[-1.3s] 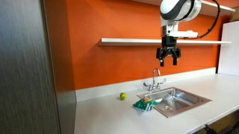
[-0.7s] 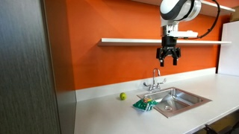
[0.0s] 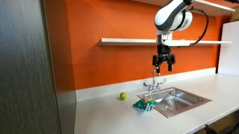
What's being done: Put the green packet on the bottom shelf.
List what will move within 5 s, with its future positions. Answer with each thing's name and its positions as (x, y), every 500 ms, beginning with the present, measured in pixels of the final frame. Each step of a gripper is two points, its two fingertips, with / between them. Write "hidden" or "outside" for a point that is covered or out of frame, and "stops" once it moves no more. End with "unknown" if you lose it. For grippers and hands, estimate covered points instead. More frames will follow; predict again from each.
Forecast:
gripper: (169, 71)/(159, 73) (163, 79)/(154, 82) (158, 86)/(149, 88) (155, 92)/(146, 94) (153, 96)/(144, 98) (152, 97)/(143, 99) (151, 99)/(145, 101) (150, 102)/(146, 102) (148, 103)/(148, 103) (148, 102)/(147, 102) (146, 97)/(146, 97)

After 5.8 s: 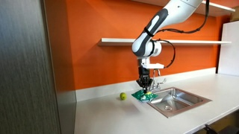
green snack packet: (145, 96) (144, 87) (142, 73) (140, 58) (137, 46) (136, 35) (135, 29) (134, 27) (131, 30) (129, 34) (128, 36)
gripper: (146, 93)/(146, 94) (146, 84)/(146, 85) (144, 71)/(144, 71) (141, 55)/(141, 55) (139, 43)/(139, 43) (138, 31)/(138, 31) (139, 24)/(139, 24) (137, 23)/(137, 23) (132, 28)/(132, 28) (130, 33)/(130, 33) (131, 34)/(128, 34)

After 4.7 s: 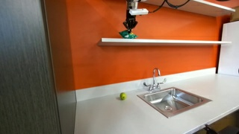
gripper: (130, 34)/(130, 34) (132, 33)/(127, 34) (134, 30)/(125, 32) (133, 28)/(125, 29) (138, 27)/(128, 28) (144, 33)/(134, 35) (152, 45)/(140, 47) (163, 58)/(151, 60) (168, 65)/(157, 67) (170, 70)/(160, 72) (170, 71)/(161, 73)

